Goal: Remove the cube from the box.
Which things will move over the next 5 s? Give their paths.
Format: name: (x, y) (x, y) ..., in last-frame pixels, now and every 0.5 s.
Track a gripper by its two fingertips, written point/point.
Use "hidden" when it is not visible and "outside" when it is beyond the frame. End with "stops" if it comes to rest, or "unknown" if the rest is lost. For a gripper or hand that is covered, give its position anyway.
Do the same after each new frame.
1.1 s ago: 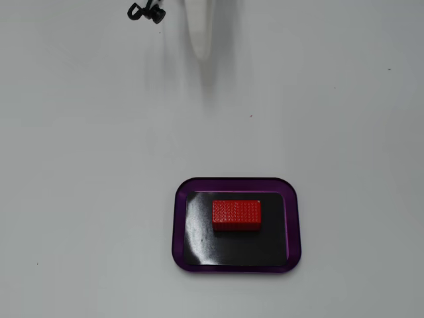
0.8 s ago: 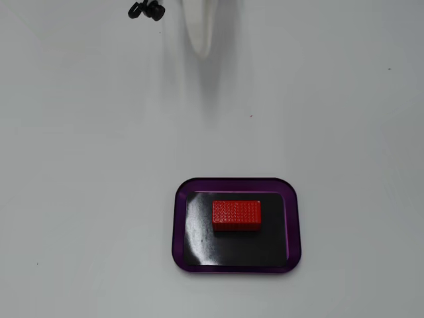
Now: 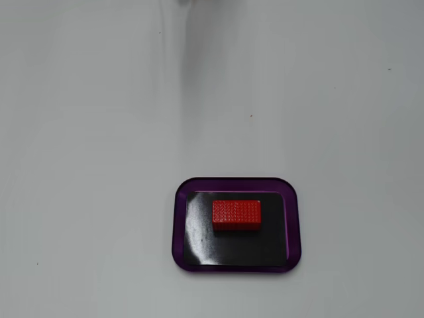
red block: (237, 215) (237, 215) (237, 215) (237, 215) (237, 217) (237, 219) (235, 136) (234, 57) (236, 50) (258, 91) (279, 146)
white robot gripper: outside (212, 107)/(215, 101) (226, 225)/(227, 187) (225, 241)/(226, 200) (226, 242)/(227, 207) (231, 239)/(230, 215) (229, 157)/(229, 142) (227, 77)/(228, 71) (234, 66)/(235, 66) (254, 83)/(252, 81) (262, 81)/(261, 83)

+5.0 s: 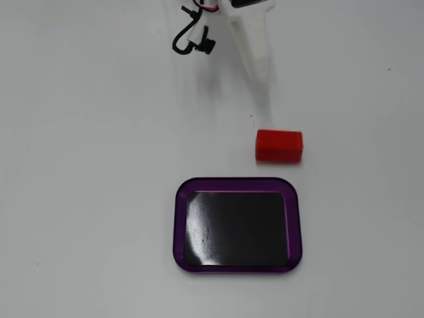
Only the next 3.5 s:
red block: (279, 146) (297, 172) stops
white robot gripper: (262, 81)/(261, 83) (154, 65)/(166, 66) (168, 55)/(182, 59) (167, 56)/(179, 59) (167, 56)/(176, 60) stops

